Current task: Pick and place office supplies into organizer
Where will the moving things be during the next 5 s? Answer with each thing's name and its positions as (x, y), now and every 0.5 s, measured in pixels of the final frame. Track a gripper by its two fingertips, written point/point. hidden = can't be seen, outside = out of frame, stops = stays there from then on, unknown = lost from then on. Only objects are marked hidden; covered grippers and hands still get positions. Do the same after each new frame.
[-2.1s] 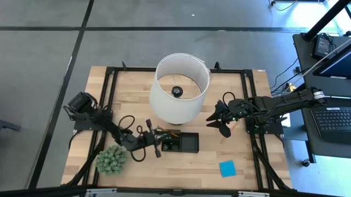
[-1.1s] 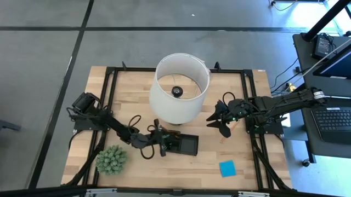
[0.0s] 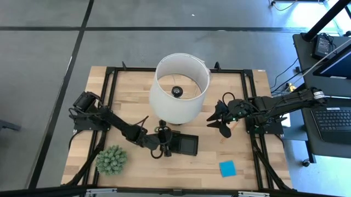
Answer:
robot's left gripper: (180, 134)/(181, 136) (180, 133)/(181, 138) (177, 125)/(178, 130) (173, 124)/(174, 129) (172, 127)/(173, 133) (161, 162)/(157, 167) (152, 141)/(150, 146) (139, 102)/(141, 106) (140, 104)/(142, 107) (140, 107)/(143, 111) (141, 108)/(143, 111)
robot's right gripper: (207, 126)/(207, 121) (207, 126)/(207, 121) (210, 124)/(210, 119) (217, 117)/(220, 113) (217, 116)/(220, 112) (217, 116)/(220, 112) (217, 116)/(220, 112) (225, 113)/(229, 110) (228, 110)/(232, 107) (229, 109)/(233, 106) (231, 116)/(234, 113)

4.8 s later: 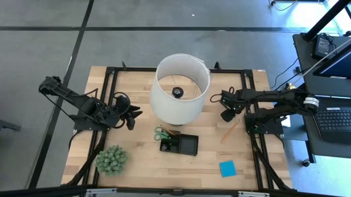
dark pencil: hidden hidden hidden (217, 113) (215, 123) (210, 131) (209, 141) (198, 151) (186, 159) (181, 161) (179, 161)
robot's left gripper: (141, 108)/(143, 112) (140, 106)/(143, 110) (140, 106)/(143, 110) (140, 106)/(143, 110) (140, 107)/(143, 111) (141, 110)/(143, 113) (149, 121)/(149, 125) (157, 154)/(154, 159) (169, 155)/(167, 159) (176, 154)/(174, 156) (177, 152)/(175, 154)
robot's right gripper: (230, 115)/(234, 112) (231, 115)/(234, 114) (232, 115)/(233, 114) (224, 118)/(225, 118) (222, 130)/(223, 129) (217, 137)/(217, 136) (216, 148)/(217, 147) (204, 157)/(204, 157) (188, 169)/(189, 168) (183, 171)/(184, 170) (183, 170)/(183, 169)

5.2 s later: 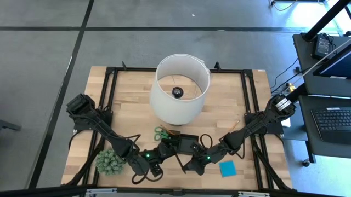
dark pencil: (179, 161) (180, 162) (180, 161) (177, 149) (178, 141) (178, 140) (180, 139) (178, 138) stops
robot's left gripper: (177, 152)/(176, 153) (177, 153)/(176, 153) (177, 153)/(177, 153) (176, 150)/(175, 150) (175, 144)/(175, 144) (177, 144)/(177, 144) (168, 143)/(168, 143) (159, 147)/(159, 147) (154, 144)/(154, 144) stops
robot's right gripper: (183, 170)/(183, 169) (183, 170)/(183, 169) (183, 172)/(184, 170) (186, 164)/(189, 159) (198, 153)/(201, 147) (199, 153)/(202, 146) (194, 147)/(196, 139) (189, 144)/(189, 135) (185, 145)/(186, 137) (184, 147)/(184, 140) (184, 145)/(184, 142)

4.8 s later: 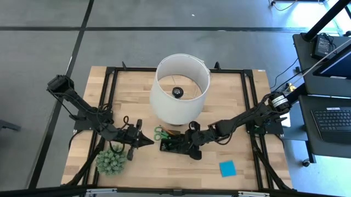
dark pencil: (175, 138) (175, 138) (176, 137) (176, 137) (176, 136) (172, 135) (168, 132) stops
robot's right gripper: (184, 146)/(184, 141) (184, 145)/(184, 143) (186, 143)/(186, 142) (190, 144)/(190, 142) (190, 136)/(190, 134) (186, 137)/(186, 135) (183, 138)/(183, 137) stops

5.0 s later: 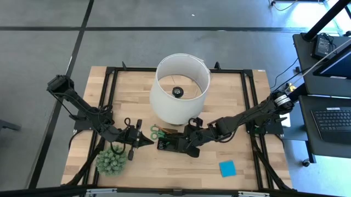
robot's right gripper: (183, 139)/(184, 136) (183, 139)/(184, 136) (182, 137)/(183, 134) (183, 138)/(183, 136) (180, 140)/(181, 137) (181, 140)/(181, 139) (180, 141)/(181, 139) (180, 142)/(181, 138) (180, 142)/(182, 138) (201, 144)/(202, 139) (227, 134)/(227, 129)

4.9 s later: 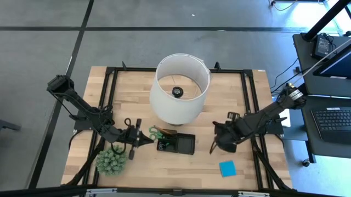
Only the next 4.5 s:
robot's left gripper: (154, 142)/(154, 142) (155, 137)/(155, 137) (155, 134)/(155, 134) (155, 133)/(155, 133) (155, 131)/(155, 131) (156, 129)/(156, 129) (156, 131)/(156, 132) (156, 134)/(156, 134) stops
robot's right gripper: (226, 135)/(226, 130) (228, 136)/(225, 131) (229, 137)/(227, 133) (230, 137)/(227, 133) (228, 137)/(227, 135) (226, 139)/(226, 139) (207, 149)/(207, 149) (204, 151)/(204, 151) (206, 153)/(206, 149) (218, 153)/(218, 149)

